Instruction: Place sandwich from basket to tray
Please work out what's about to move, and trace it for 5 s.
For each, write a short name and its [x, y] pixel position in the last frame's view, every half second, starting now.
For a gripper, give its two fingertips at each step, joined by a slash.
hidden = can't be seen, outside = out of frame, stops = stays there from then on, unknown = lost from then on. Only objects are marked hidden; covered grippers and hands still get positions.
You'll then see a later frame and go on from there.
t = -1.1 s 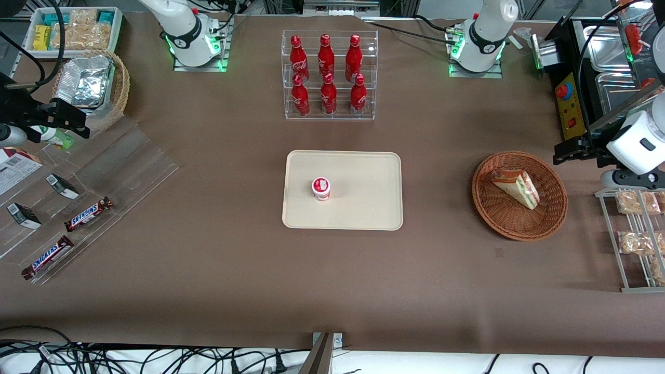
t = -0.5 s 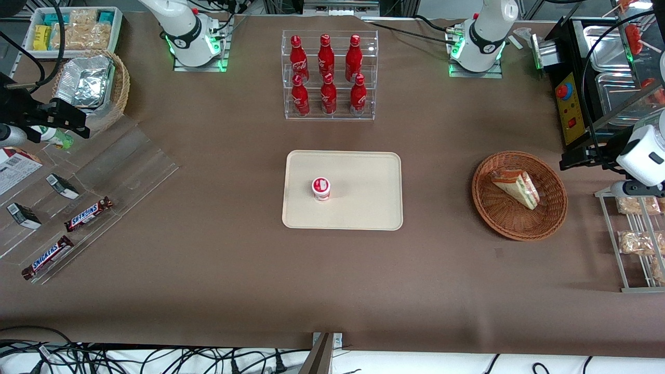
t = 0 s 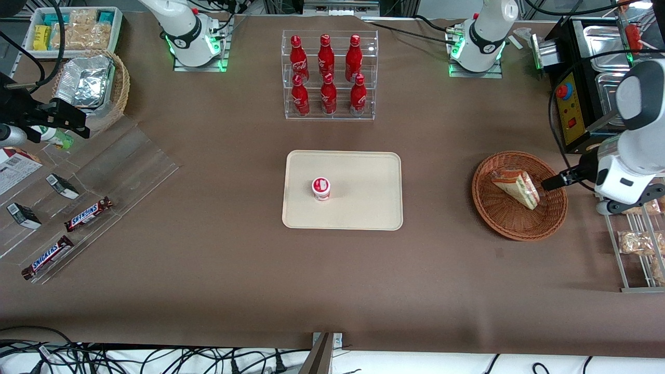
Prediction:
wrapped triangular sandwich: [519, 188] [519, 188] [519, 188] [519, 188] [519, 188] [519, 189] [524, 189] [527, 185] [484, 182] [431, 176] [403, 176]
gripper: [545, 185]/[576, 173] [532, 194]/[553, 175] [525, 195]/[543, 175] [517, 193]/[533, 174] [510, 193]/[524, 175] [509, 194]/[521, 178] [514, 188]/[519, 183] [528, 183]/[532, 179] [477, 177]/[482, 174] [427, 166]/[433, 165] [384, 169]/[389, 169]

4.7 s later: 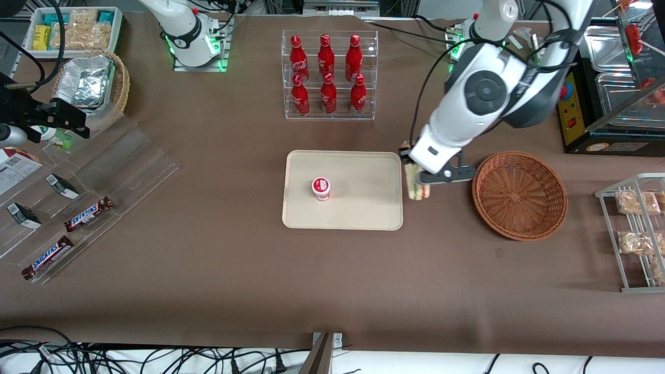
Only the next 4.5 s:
wrapped triangular sandwich: [416, 173] [397, 178] [378, 182] [374, 180] stops
gripper: [411, 165]/[416, 164] [381, 171]/[386, 171] [373, 175]/[378, 175] [371, 174]/[375, 173] [367, 172]/[378, 173] [361, 174]/[388, 174] [385, 192]/[416, 186] [427, 209]/[459, 196] [452, 213]/[483, 198] [487, 195]/[522, 185]

